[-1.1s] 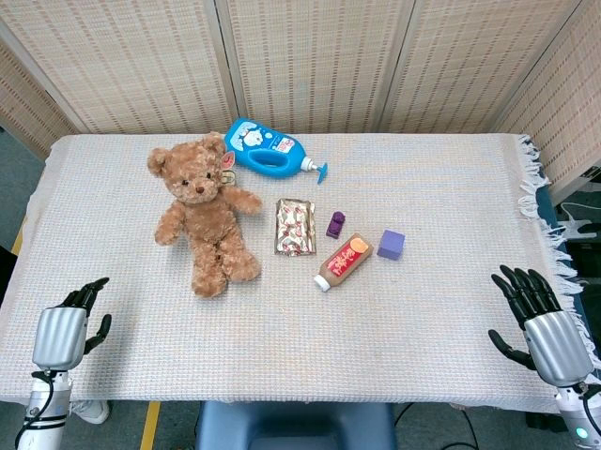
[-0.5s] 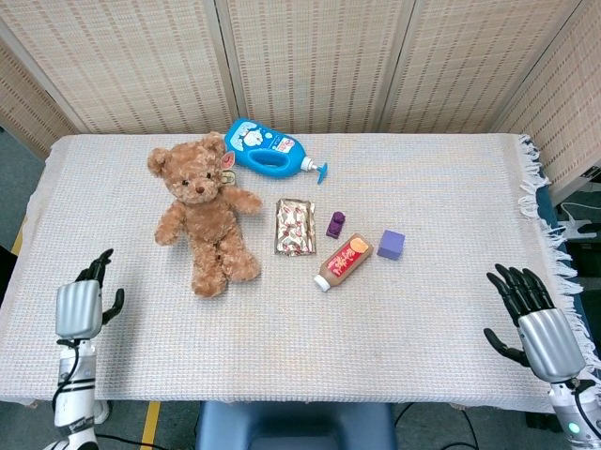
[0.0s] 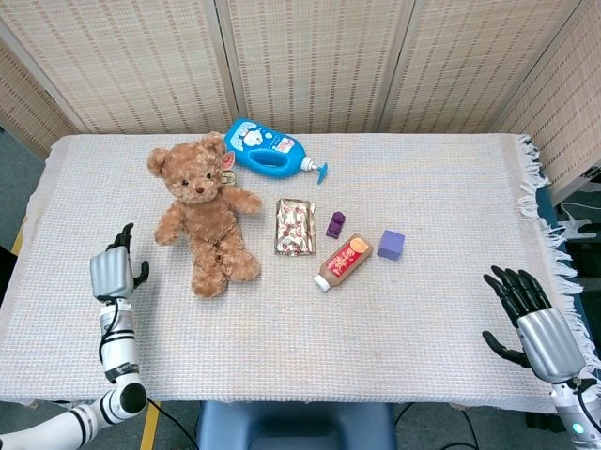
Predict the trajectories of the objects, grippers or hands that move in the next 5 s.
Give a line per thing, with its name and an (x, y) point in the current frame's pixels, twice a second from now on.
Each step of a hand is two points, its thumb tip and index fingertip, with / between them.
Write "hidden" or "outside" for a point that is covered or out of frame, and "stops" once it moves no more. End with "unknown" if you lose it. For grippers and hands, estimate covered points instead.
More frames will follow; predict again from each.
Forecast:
left robot hand: (146, 262)/(132, 224) (161, 252)/(148, 219) (178, 254)/(160, 221) (181, 245)/(162, 213) (173, 241)/(160, 217) (172, 238)/(161, 216) (176, 243)/(165, 221) (177, 241)/(167, 218) (178, 241)/(169, 219) (180, 244)/(171, 222) (180, 245)/(173, 223)

